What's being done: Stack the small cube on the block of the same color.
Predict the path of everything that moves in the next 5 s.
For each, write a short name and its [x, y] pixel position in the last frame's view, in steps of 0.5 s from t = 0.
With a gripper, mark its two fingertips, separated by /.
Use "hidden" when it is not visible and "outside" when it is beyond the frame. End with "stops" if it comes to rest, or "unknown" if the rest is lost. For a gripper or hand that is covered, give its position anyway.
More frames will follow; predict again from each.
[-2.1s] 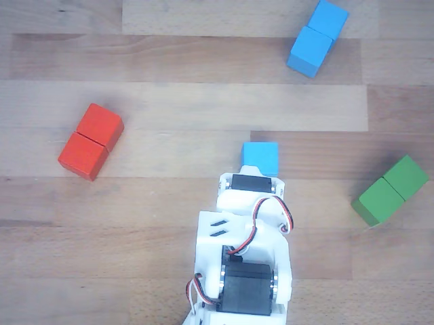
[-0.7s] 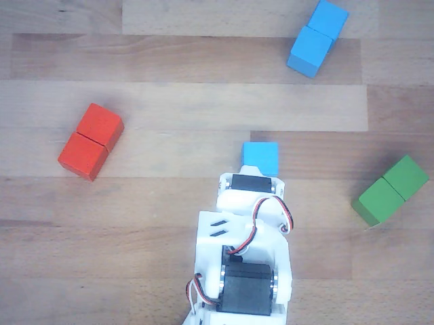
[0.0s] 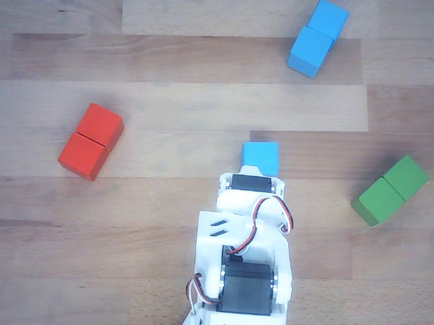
white robot gripper: [250, 171]/[249, 179] [250, 171]/[249, 179] [255, 168]/[255, 176] [263, 163]/[263, 171] [251, 161]/[251, 170] [242, 159]/[242, 168] [254, 152]/[253, 169] [264, 143]/[261, 171] [263, 114]/[259, 177] [261, 106]/[258, 177] [260, 121]/[258, 179]

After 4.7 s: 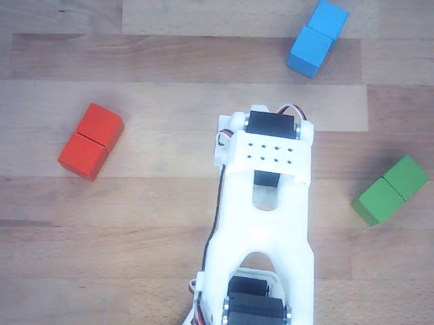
white robot gripper: [260, 111]/[258, 179] [260, 130]/[258, 179] [262, 140]/[259, 174] [273, 107]/[269, 141] [303, 47]/[297, 81] [316, 22]/[310, 56] [318, 19]/[312, 54] [320, 12]/[313, 53] [322, 1]/[313, 53] [375, 7]/[357, 62] [406, 32]/[378, 83]

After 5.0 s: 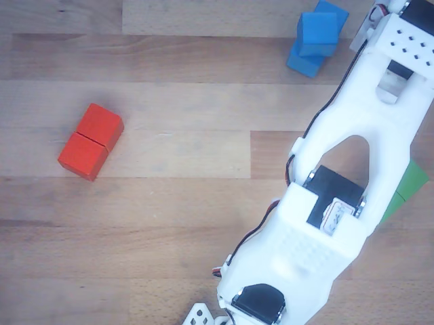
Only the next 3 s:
white robot gripper: [406, 32]/[378, 83] [323, 73]/[311, 106] [254, 111]/[253, 130] [241, 138]/[241, 147] [241, 141]/[241, 149] [241, 154]/[241, 162] [241, 154]/[241, 162]

